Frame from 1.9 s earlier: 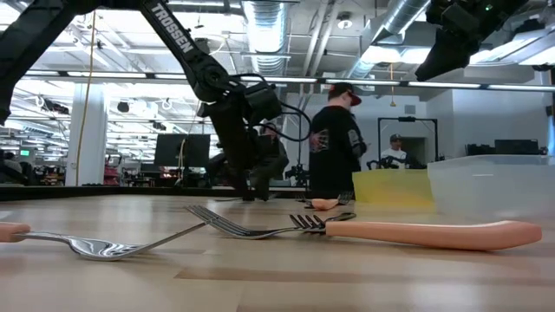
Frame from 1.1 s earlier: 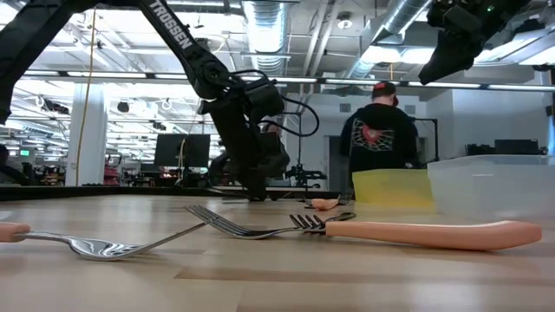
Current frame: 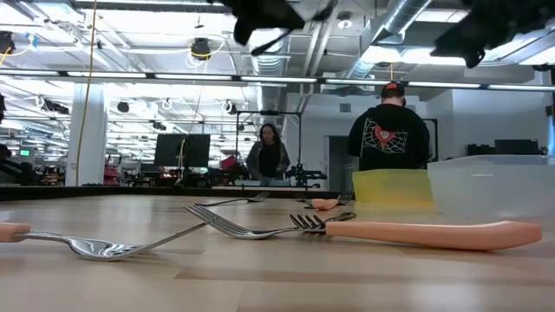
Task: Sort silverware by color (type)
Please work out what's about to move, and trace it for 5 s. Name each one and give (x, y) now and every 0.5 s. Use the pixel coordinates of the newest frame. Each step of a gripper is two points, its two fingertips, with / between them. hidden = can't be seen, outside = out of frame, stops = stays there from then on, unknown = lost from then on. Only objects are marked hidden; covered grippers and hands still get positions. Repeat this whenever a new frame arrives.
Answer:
silver metal fork: (295, 29) hidden hidden (212, 4) hidden hidden hidden hidden hidden hidden (280, 3)
robot's left gripper: (301, 26)/(301, 26) outside outside (221, 1)/(221, 1) (236, 8)/(236, 8) outside outside outside outside outside outside
robot's right gripper: (433, 48)/(428, 59) (451, 26)/(441, 41) (449, 34)/(441, 50) (426, 41)/(423, 58) (386, 47)/(384, 61) (360, 5)/(351, 21) (326, 7)/(319, 28) outside outside outside outside

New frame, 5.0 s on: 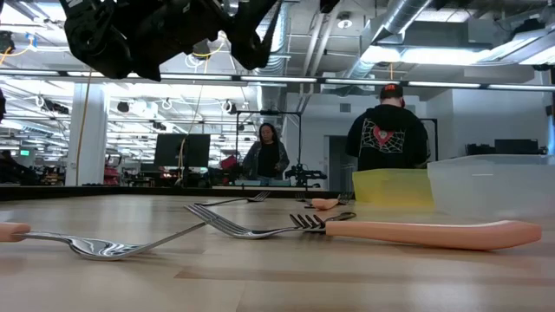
robot's left gripper: outside (287, 7)/outside (287, 10)/outside (289, 14)/outside (293, 29)/outside (293, 35)/outside (293, 39)/outside (293, 43)/(283, 2) stops

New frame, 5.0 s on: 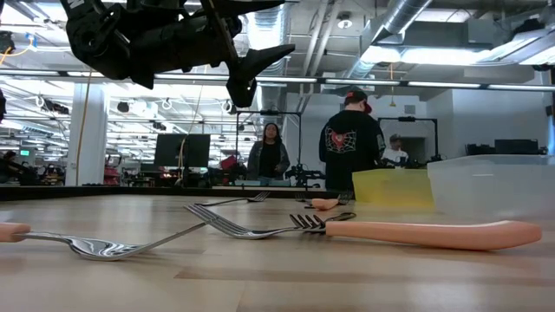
robot's left gripper: (294, 45)/(285, 4) (294, 45)/(285, 5) (294, 48)/(287, 8) (294, 49)/(287, 8) (294, 50)/(288, 10) (294, 51)/(288, 11) (294, 51)/(288, 11) (280, 121)/(289, 97) (254, 157)/(271, 147) (250, 154)/(266, 151) (244, 159)/(260, 157)
robot's right gripper: outside outside outside outside outside outside outside outside outside outside outside/(541, 72)

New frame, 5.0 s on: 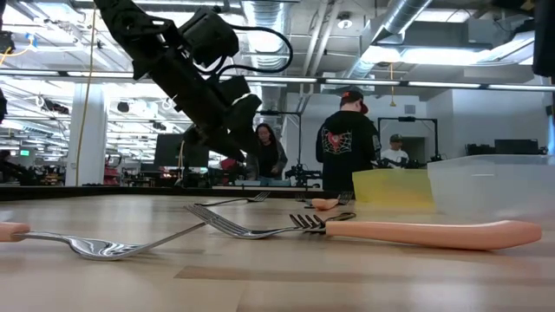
silver metal fork: (236, 199) (236, 199) (236, 199) (236, 199) (236, 199) (236, 199) (236, 199) (240, 200) (246, 200) (255, 132) (252, 67)
robot's left gripper: (244, 159)/(260, 157) (242, 160)/(258, 157) (227, 169)/(244, 168) (230, 181)/(247, 181) (230, 186)/(247, 187) (228, 184)/(246, 186) (228, 202)/(247, 206) (235, 206)/(238, 206) (244, 203)/(244, 203) (263, 139)/(263, 139) (254, 65)/(254, 65)
robot's right gripper: outside/(541, 72) outside/(524, 72) (529, 54)/(498, 64) (517, 50)/(489, 60) (511, 53)/(485, 62) (509, 53)/(483, 62) (509, 52)/(483, 61) (509, 54)/(483, 63) (500, 48)/(476, 58) (466, 36)/(449, 41) outside

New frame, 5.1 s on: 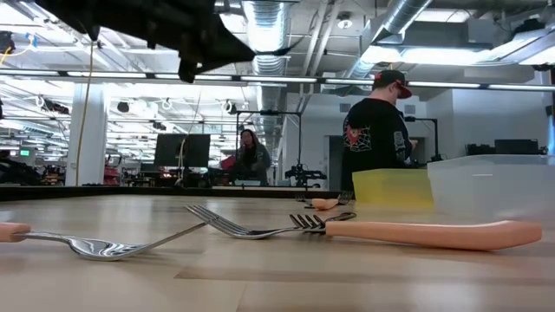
silver metal fork: (251, 55) hidden hidden hidden (236, 25) (237, 31) (239, 40) (240, 49) (314, 67) (435, 90) hidden
robot's left gripper: (253, 57)/(253, 57) (257, 28)/(257, 28) outside (243, 20)/(243, 20) (241, 26)/(241, 26) (238, 30)/(238, 30) (235, 32)/(235, 32) (238, 36)/(242, 33) (233, 53)/(243, 44) (229, 66)/(239, 57) (229, 65)/(240, 55)
robot's right gripper: outside outside outside/(366, 0) (317, 8)/(325, 32) outside/(278, 17) outside/(265, 15) (262, 12)/(270, 20) (264, 17)/(264, 17) (285, 23)/(285, 24) (371, 22)/(371, 22) outside

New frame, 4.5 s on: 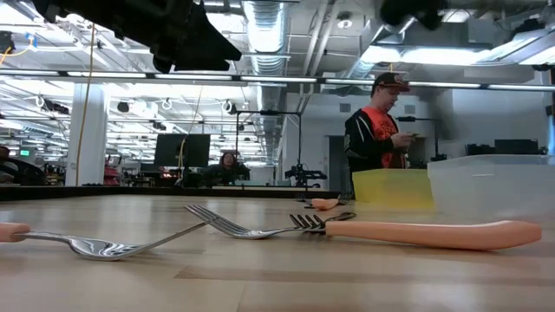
robot's left gripper: (229, 66)/(239, 57) (229, 65)/(240, 55) (229, 66)/(239, 57) (229, 66)/(240, 56) (229, 67)/(240, 56) (229, 67)/(240, 56) (228, 67)/(240, 57) (227, 70)/(239, 60) (227, 70)/(239, 59) (240, 62)/(242, 43) (241, 34)/(222, 7)
robot's right gripper: (371, 22)/(371, 22) outside outside outside outside outside outside outside outside outside outside

